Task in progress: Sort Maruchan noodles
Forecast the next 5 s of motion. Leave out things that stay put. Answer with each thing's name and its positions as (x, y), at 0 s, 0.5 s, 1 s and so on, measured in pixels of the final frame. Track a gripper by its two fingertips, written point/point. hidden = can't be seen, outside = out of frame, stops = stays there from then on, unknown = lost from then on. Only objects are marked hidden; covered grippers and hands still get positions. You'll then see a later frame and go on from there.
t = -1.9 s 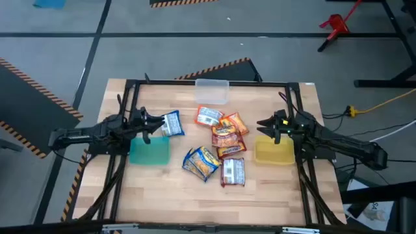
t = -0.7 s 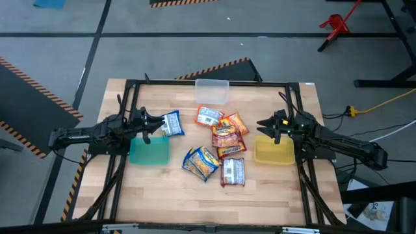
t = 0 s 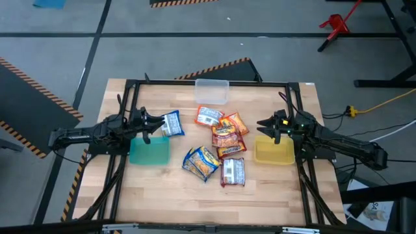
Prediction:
robot's left gripper: (165, 119)/(165, 122) (165, 119)/(165, 122) (165, 119)/(165, 122) (164, 117)/(165, 121) (164, 116)/(165, 119) (156, 105)/(157, 108) (151, 96)/(151, 105) (170, 83)/(177, 91) (165, 89)/(172, 96) (159, 91)/(165, 96) (170, 100)/(176, 104)
robot's right gripper: (257, 128)/(257, 123) (257, 128)/(257, 123) (257, 123)/(258, 118) (259, 115)/(262, 111) (259, 115)/(262, 111) (259, 115)/(261, 111) (259, 112)/(264, 106) (258, 116)/(262, 109) stops

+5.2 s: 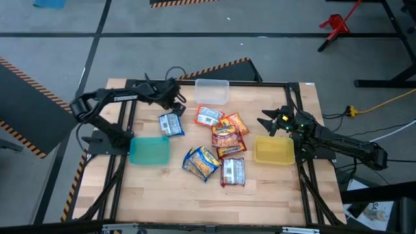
blue noodle packet with white label: (171, 124) (171, 124) (170, 125) (170, 124) (174, 120) (174, 121) (170, 130) (166, 144) (162, 150) (152, 152) (149, 155)
robot's left gripper: (174, 106)/(180, 110) (176, 111)/(182, 115) (173, 116)/(178, 119) (175, 118)/(175, 118) (183, 109)/(183, 109) (184, 111)/(184, 111) (177, 122)/(177, 122) (173, 130)/(173, 130) (169, 135)/(169, 135) (148, 137)/(148, 137) (147, 140)/(147, 140)

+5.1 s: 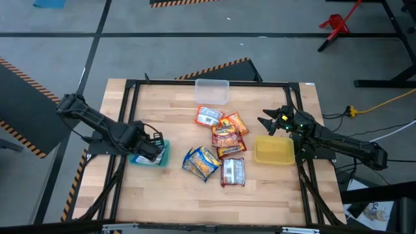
robot's left gripper: (147, 142)/(147, 142) (147, 145)/(148, 145) (144, 147)/(150, 146) (150, 148)/(154, 148) (149, 151)/(151, 151) (166, 142)/(168, 143) (177, 140)/(179, 141) (194, 151)/(196, 155) (191, 154)/(192, 165) stops

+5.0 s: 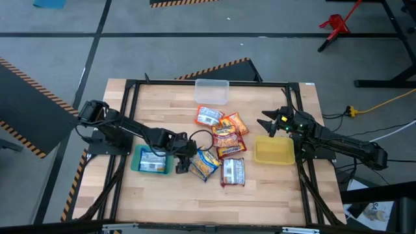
blue Maruchan noodle packet: (205, 161) (205, 161) (206, 160) (203, 155) (193, 153) (181, 152) (168, 150) (163, 153) (161, 155) (159, 157) (154, 161)
robot's left gripper: (191, 152)/(191, 163) (192, 153)/(192, 162) (193, 156)/(193, 157) (193, 151)/(193, 151) (189, 152)/(189, 152) (180, 149)/(180, 149) (164, 146)/(164, 146) (156, 152)/(156, 152) (150, 157)/(150, 157) (145, 162)/(145, 162) (141, 163)/(143, 165)

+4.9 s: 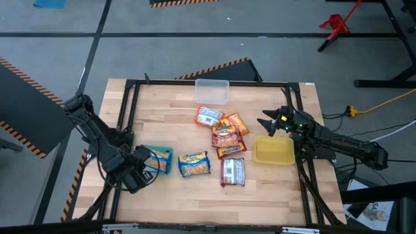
blue Maruchan noodle packet: (194, 164) (194, 164) (194, 164) (194, 164) (194, 164) (194, 163) (194, 163) (196, 162) (197, 160) (183, 160) (160, 160)
robot's left gripper: (142, 164)/(142, 165) (138, 160)/(143, 165) (179, 156)/(181, 163) (191, 152)/(192, 162) (181, 157)/(179, 167) (182, 157)/(180, 167) (183, 158)/(182, 166) (183, 161)/(183, 161) (188, 161)/(188, 161) (164, 160)/(164, 160) (143, 155)/(143, 155)

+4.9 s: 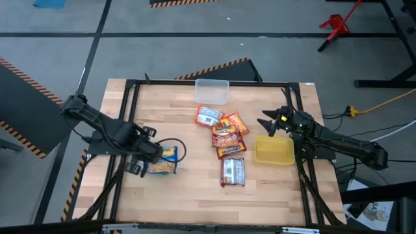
robot's left gripper: (146, 156)/(146, 156) (138, 155)/(138, 155) (138, 155)/(138, 155) (140, 152)/(139, 156) (143, 150)/(141, 156) (138, 152)/(137, 159) (141, 148)/(140, 156) (133, 154)/(133, 163) (124, 151)/(126, 159) (163, 135)/(166, 143) (192, 111)/(195, 119)

